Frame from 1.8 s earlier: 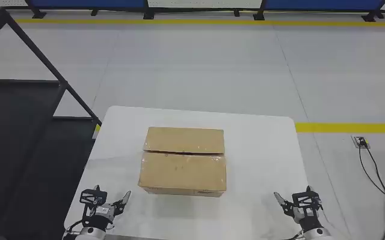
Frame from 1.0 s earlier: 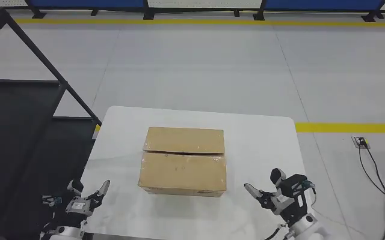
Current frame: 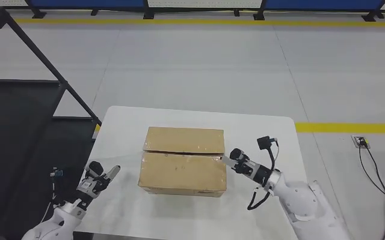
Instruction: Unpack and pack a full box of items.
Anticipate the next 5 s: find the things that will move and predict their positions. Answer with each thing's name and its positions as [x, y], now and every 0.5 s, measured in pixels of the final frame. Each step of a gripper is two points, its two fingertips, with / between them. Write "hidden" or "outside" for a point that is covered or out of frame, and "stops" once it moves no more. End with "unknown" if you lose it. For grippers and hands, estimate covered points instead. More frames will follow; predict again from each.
robot's left gripper: [96, 164]/[120, 167] [99, 163]/[123, 167] [115, 169]/[138, 184] [127, 181]/[147, 201] [127, 180]/[147, 201] [127, 180]/[147, 201] [127, 180]/[147, 201] [127, 180]/[148, 200] [127, 182]/[148, 201] [106, 170]/[129, 187] [105, 173]/[127, 190]
robot's right gripper: [221, 159]/[232, 153] [233, 171]/[225, 159] [224, 223]/[218, 194] [226, 178]/[218, 177] [214, 160]/[217, 168] [216, 120]/[213, 135] [207, 99]/[211, 115] [208, 92]/[215, 111] [203, 94]/[214, 113] [171, 130]/[185, 141] [159, 140]/[176, 152]

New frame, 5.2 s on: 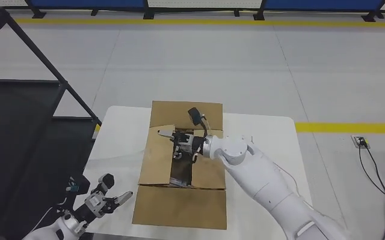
robot's left gripper: [110, 175]/[132, 194] [124, 168]/[149, 186] [111, 164]/[137, 173] [110, 165]/[136, 173] [107, 162]/[134, 169] [91, 161]/[118, 157] [93, 172]/[118, 166] [81, 163]/[107, 159] [127, 154]/[150, 162] [162, 159]/[183, 165] [183, 172]/[204, 174]
robot's right gripper: [159, 130]/[171, 146] [147, 125]/[153, 143] [147, 128]/[151, 144] [171, 124]/[170, 138] [177, 123]/[176, 137] [189, 118]/[186, 133] [200, 118]/[189, 131] [210, 121]/[196, 132] [251, 128]/[229, 131] [270, 135]/[246, 139] [288, 132]/[259, 135]

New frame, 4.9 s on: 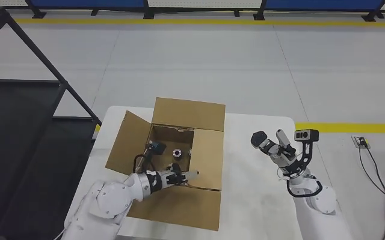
robot's left gripper: [178, 169]/[199, 173] [199, 169]/[219, 174] [213, 154]/[236, 161] [236, 161]/[261, 168] [238, 168]/[267, 175] [226, 148]/[246, 156] [104, 149]/[93, 157] [65, 173]/[29, 187] stops
robot's right gripper: [281, 131]/[253, 135] [316, 139]/[281, 139] [330, 138]/[290, 137] [356, 141]/[310, 138] [351, 138]/[309, 136] [337, 130]/[296, 127] [230, 139]/[228, 132] [178, 159]/[205, 143] [183, 157]/[211, 143] [187, 158]/[193, 155] [179, 154]/[195, 149]

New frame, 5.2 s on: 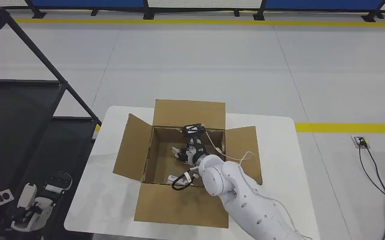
blue and white spray can: [192, 151] [191, 150] [189, 150] [189, 150] [188, 149] [207, 141] [269, 145] [299, 152] [293, 153] [288, 154] [286, 157]
robot's right gripper: [170, 149]/[198, 144] [172, 152]/[203, 148] [173, 146]/[203, 147] [183, 144]/[198, 145] [182, 144]/[190, 144] [191, 132]/[200, 132] [286, 137]/[295, 141] [308, 146]/[317, 152] [291, 140]/[301, 143] [285, 145]/[295, 146] [274, 148]/[302, 152]

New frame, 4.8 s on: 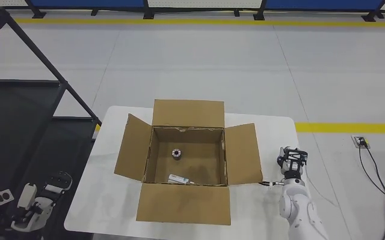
cylindrical metal coupling: [176, 154] [176, 154] hidden hidden hidden hidden hidden [176, 154] [176, 153] [174, 151] [189, 148]
robot's right gripper: [281, 147]/[296, 149] [281, 143]/[317, 152] [251, 133]/[301, 132] [174, 142]/[212, 125] [166, 144]/[198, 128] [165, 156]/[193, 140] [165, 161]/[191, 145] [169, 157]/[184, 149] [171, 152]/[176, 149] [169, 145]/[174, 143] [180, 144]/[185, 141]

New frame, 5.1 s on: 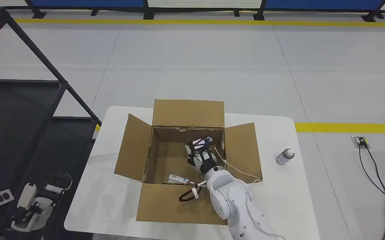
cylindrical metal coupling: [193, 148] [280, 181] [284, 182] [282, 175] stops
robot's right gripper: [188, 144]/[194, 142] [276, 177]/[282, 179] [280, 174]/[285, 177] [278, 169]/[284, 172] [269, 164]/[299, 180] [272, 139]/[302, 154] [205, 124]/[242, 115] [178, 131]/[209, 116] [171, 145]/[199, 124] [170, 169]/[190, 143] [172, 176]/[190, 149]

